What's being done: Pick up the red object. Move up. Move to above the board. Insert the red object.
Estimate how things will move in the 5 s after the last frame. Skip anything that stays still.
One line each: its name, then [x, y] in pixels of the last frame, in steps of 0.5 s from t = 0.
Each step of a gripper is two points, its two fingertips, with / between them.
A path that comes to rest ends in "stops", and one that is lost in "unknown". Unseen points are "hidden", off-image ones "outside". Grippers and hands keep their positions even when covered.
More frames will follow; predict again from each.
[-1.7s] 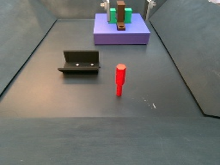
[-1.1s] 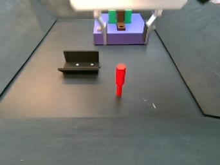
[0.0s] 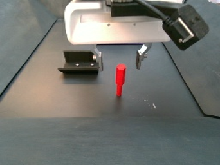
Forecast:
red hexagonal peg: [120, 79] [120, 79] [120, 79] [121, 79] [122, 80] [124, 75] [126, 55] [130, 15] [129, 1] hidden hidden
gripper: [101, 67]/[135, 67] [103, 77]/[135, 76] [112, 78]/[126, 77] [113, 76]/[127, 76] [114, 78]/[129, 77] [115, 80]/[130, 80] [115, 57]/[132, 57] outside outside outside outside

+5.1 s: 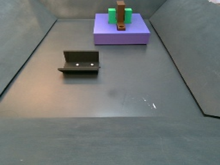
red hexagonal peg: hidden hidden hidden [121, 5] [121, 11] [121, 11] [121, 12] [121, 13] [121, 13] [122, 14] [122, 17]
gripper: outside outside outside outside [115, 8]/[124, 8] [115, 10]/[124, 10] [115, 10]/[125, 9] [115, 10]/[125, 9] [116, 9]/[125, 9] [117, 10]/[126, 10] [116, 14]/[125, 14]

